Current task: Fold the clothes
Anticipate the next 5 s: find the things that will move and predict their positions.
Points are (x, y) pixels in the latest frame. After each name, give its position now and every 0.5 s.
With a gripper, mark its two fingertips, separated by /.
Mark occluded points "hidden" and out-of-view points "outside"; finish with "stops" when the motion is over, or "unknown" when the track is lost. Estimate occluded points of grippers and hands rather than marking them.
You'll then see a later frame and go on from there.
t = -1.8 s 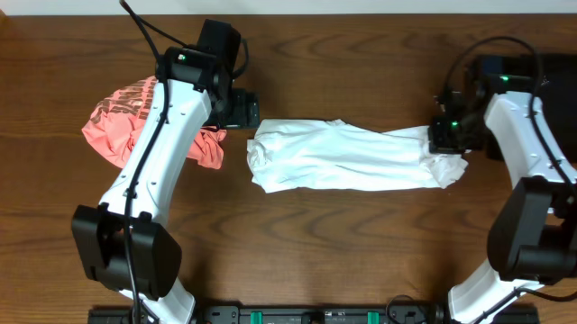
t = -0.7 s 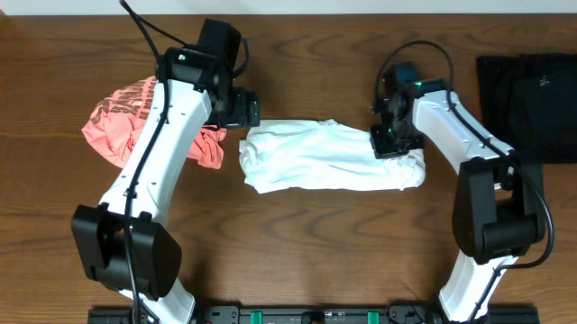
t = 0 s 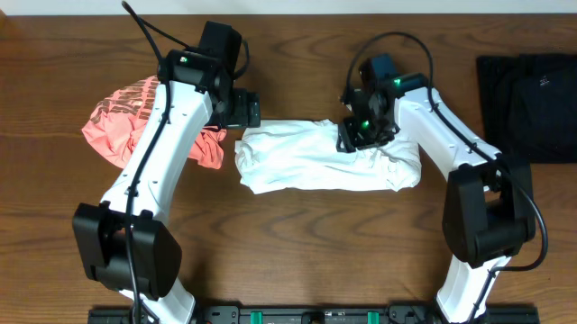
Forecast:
robot's left gripper: (205, 120)/(250, 119) (205, 117)/(250, 117) (183, 117)/(228, 113) (183, 117)/(228, 112) (175, 117)/(220, 110) (166, 118)/(211, 109) stops
robot's right gripper: (337, 146)/(354, 143) (357, 155)/(376, 151) (375, 155)/(396, 150) (383, 164)/(390, 162) (359, 169)/(359, 169) (334, 192)/(355, 183) (348, 171)/(357, 169) (391, 177)/(391, 177) (390, 195)/(390, 195) (401, 174)/(401, 174) (413, 156)/(413, 156)

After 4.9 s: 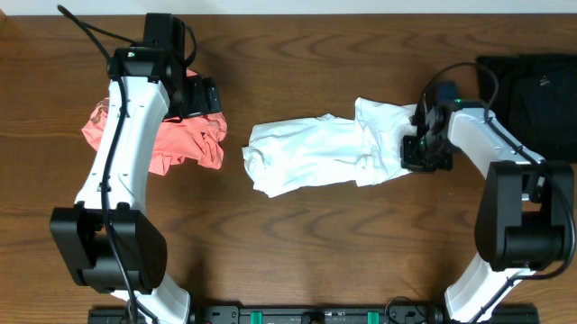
white t-shirt with green print: (334, 148) (334, 148) (335, 147) (337, 147) (340, 147) (332, 145) (318, 142) (320, 139) (323, 138) (314, 143) (287, 145)
robot's left gripper: (167, 114)/(211, 105) (194, 131)/(234, 117) (235, 159)/(265, 144) (243, 165)/(270, 156) (263, 166)/(279, 164) (257, 160)/(258, 160) (244, 145)/(245, 145) (274, 130)/(275, 130) (284, 131)/(285, 131) (261, 142)/(262, 142) (226, 146)/(227, 146)
robot's right gripper: (411, 167)/(411, 167) (408, 119)/(433, 119) (404, 121)/(430, 120) (404, 122)/(430, 121) (404, 122)/(430, 121) (404, 123)/(430, 122) (404, 123)/(430, 122) (404, 126)/(430, 125) (404, 131)/(430, 130) (401, 133)/(426, 132) (390, 135)/(415, 134)

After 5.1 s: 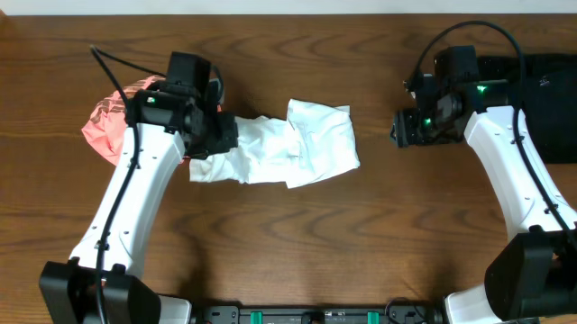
white t-shirt with green print: (280, 146) (300, 145) (320, 140) (330, 137) (328, 137) (326, 137) (326, 137) (327, 138) (333, 148) (341, 156) (344, 157)
robot's left gripper: (230, 139)/(231, 139) (281, 125)/(283, 125) (317, 127)/(318, 128) (322, 129)/(361, 139) (292, 102)/(333, 107) (202, 93)/(248, 85) (195, 100)/(240, 91) (195, 101)/(240, 91) (199, 104)/(242, 95) (196, 104)/(240, 95) (194, 104)/(239, 96)
robot's right gripper: (390, 134)/(415, 133) (389, 133)/(415, 131) (389, 142)/(414, 141) (394, 139)/(419, 139) (387, 128)/(409, 128) (324, 125)/(348, 117) (311, 143)/(324, 133) (326, 154)/(326, 154) (353, 173)/(353, 173) (371, 189)/(382, 190) (363, 126)/(392, 124)

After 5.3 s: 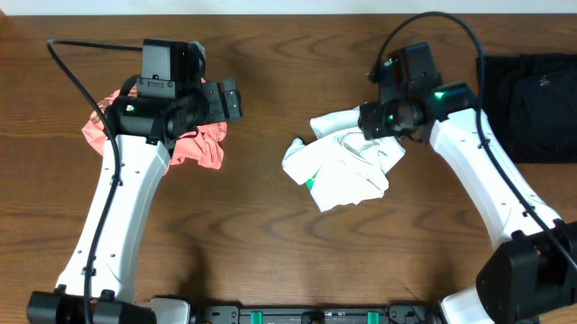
robot's left gripper: (194, 104)/(239, 96) (194, 104)/(239, 96) (194, 104)/(239, 97) (194, 106)/(239, 99) (194, 107)/(239, 100) (191, 107)/(236, 99) (191, 107)/(236, 100) (146, 114)/(186, 91) (124, 128)/(161, 99) stops
robot's right gripper: (358, 125)/(382, 120) (340, 154)/(362, 146) (339, 161)/(359, 153) (343, 162)/(354, 157) (370, 146)/(370, 146) (393, 174)/(394, 174) (386, 147)/(413, 144) (322, 143)/(345, 130) (299, 167)/(319, 149) (298, 171)/(317, 153) (303, 169)/(320, 152)

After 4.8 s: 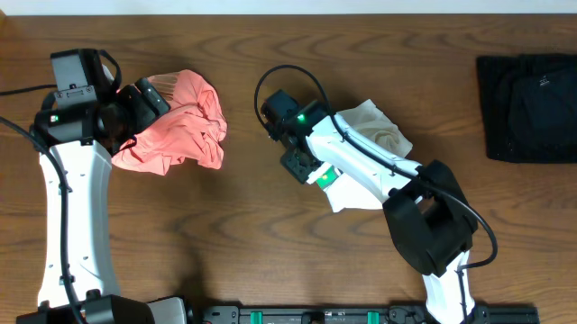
robot's right gripper: (300, 170)/(318, 153) (305, 170)/(321, 155) (303, 175)/(322, 155) (309, 169)/(319, 157) (311, 146)/(311, 146) (344, 93)/(344, 93) (365, 104)/(365, 104) (373, 138)/(374, 138) (365, 157)/(388, 151) (357, 122)/(373, 117) (350, 132)/(366, 125)

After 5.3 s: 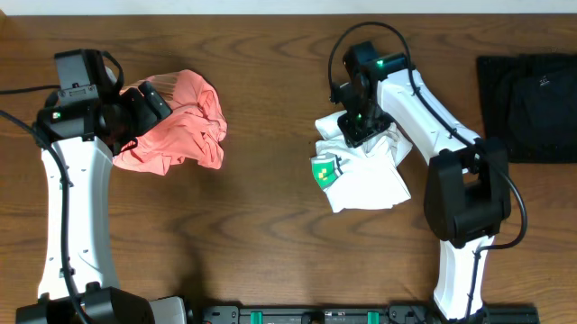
white t-shirt with green print: (362, 158) (362, 159) (362, 159) (363, 166) (363, 164) (363, 161) (362, 158) (357, 165) (343, 179) (330, 187) (325, 192)
robot's left gripper: (126, 133)/(164, 105) (127, 134)/(164, 106) (127, 134)/(165, 107) (126, 133)/(165, 106) (126, 132)/(164, 105) (156, 138)/(196, 116) (227, 135)/(270, 130) (243, 134)/(285, 132) (234, 131)/(277, 129) (210, 131)/(252, 123) (202, 131)/(244, 122)
robot's right gripper: (349, 144)/(363, 135) (350, 129)/(351, 128) (353, 154)/(353, 154) (347, 167)/(347, 167) (339, 194)/(351, 185) (348, 141)/(376, 125) (386, 120)/(414, 107) (374, 146)/(393, 138) (364, 160)/(376, 157) (339, 167)/(358, 159) (341, 169)/(341, 168)

